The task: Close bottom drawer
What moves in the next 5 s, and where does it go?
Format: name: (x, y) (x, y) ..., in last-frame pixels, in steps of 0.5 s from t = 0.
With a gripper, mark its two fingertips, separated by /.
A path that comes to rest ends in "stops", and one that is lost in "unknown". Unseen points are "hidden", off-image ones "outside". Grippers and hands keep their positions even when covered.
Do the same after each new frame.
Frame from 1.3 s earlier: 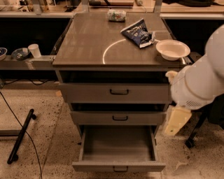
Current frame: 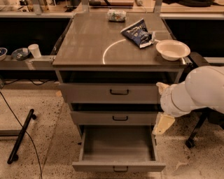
robot gripper: (156, 84)/(154, 134) (150, 89)/(148, 135) (144, 93)/(142, 136) (139, 99)/(137, 138) (137, 111)/(138, 148) (137, 122)/(139, 157) (135, 127)/(138, 160) (134, 133)/(138, 163) (135, 151)/(137, 165) (135, 160)/(137, 166) (136, 163)/(137, 167)

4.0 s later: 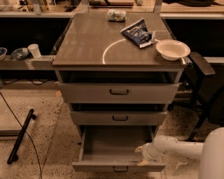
grey drawer with black handle: (119, 148) (119, 148) (119, 148) (119, 149) (118, 148) (119, 148) (119, 149) (119, 149) (119, 148) (119, 146) (119, 142)
robot gripper: (135, 151)/(137, 165) (135, 160)/(137, 166) (136, 163)/(137, 167) (136, 164)/(137, 168) (135, 164)/(136, 169) (135, 165)/(136, 169) (135, 169)/(136, 173) (135, 172)/(136, 176) (134, 171)/(135, 174) (132, 169)/(133, 171) (131, 164)/(132, 166)

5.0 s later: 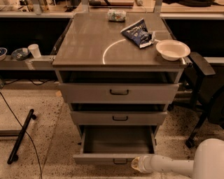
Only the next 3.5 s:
grey drawer with black handle: (119, 142) (118, 139) (118, 135) (118, 132) (118, 129) (118, 129) (118, 127) (118, 124)
robot gripper: (131, 164)/(132, 166) (131, 159)/(131, 161) (131, 155)/(131, 157) (130, 150)/(130, 152) (130, 146)/(130, 148) (130, 144)/(130, 148) (133, 139)/(130, 155) (135, 136)/(130, 161)

